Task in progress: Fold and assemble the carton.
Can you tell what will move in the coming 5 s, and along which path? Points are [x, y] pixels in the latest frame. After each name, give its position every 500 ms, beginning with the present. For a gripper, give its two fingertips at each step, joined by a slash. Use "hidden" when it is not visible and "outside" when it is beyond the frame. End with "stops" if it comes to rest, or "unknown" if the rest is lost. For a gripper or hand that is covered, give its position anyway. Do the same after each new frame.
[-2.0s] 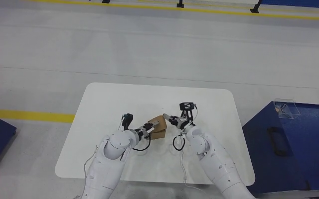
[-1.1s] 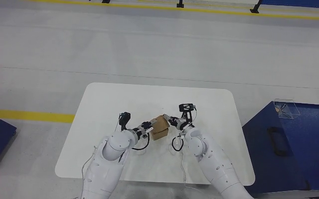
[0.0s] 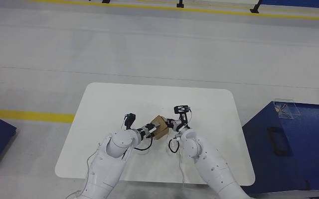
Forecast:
robot's left gripper: [152, 132]/[159, 123] [152, 133]/[159, 123] [151, 133]/[160, 123] [151, 133]/[160, 123] [151, 133]/[160, 123] [150, 135]/[160, 123] [146, 131]/[160, 115] [148, 130]/[162, 116] [140, 118]/[156, 109] [136, 116]/[150, 114] [136, 116]/[150, 114]
robot's right gripper: [160, 118]/[181, 115] [162, 115]/[183, 114] [161, 117]/[182, 115] [161, 116]/[181, 114] [160, 118]/[180, 116] [165, 114]/[185, 114] [170, 109]/[189, 111] [170, 109]/[189, 111] [166, 112]/[183, 111] [157, 119]/[176, 116] [157, 118]/[176, 116]

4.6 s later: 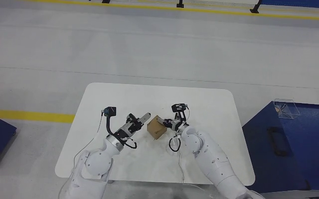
brown cardboard carton: [157, 127] [157, 127] [157, 127] [157, 127] [157, 127] [157, 127] [158, 127] [163, 129] [166, 138] [160, 134] [160, 134]
robot's left gripper: [136, 116]/[150, 114] [136, 116]/[150, 114] [140, 108]/[155, 122] [146, 106]/[162, 129] [150, 109]/[163, 133] [149, 113]/[163, 135] [152, 118]/[162, 133] [159, 121]/[167, 132] [158, 133]/[165, 138] [146, 121]/[161, 131] [160, 115]/[171, 130]
robot's right gripper: [157, 119]/[176, 116] [158, 116]/[177, 114] [175, 106]/[193, 110] [176, 107]/[193, 110] [180, 105]/[196, 110] stops

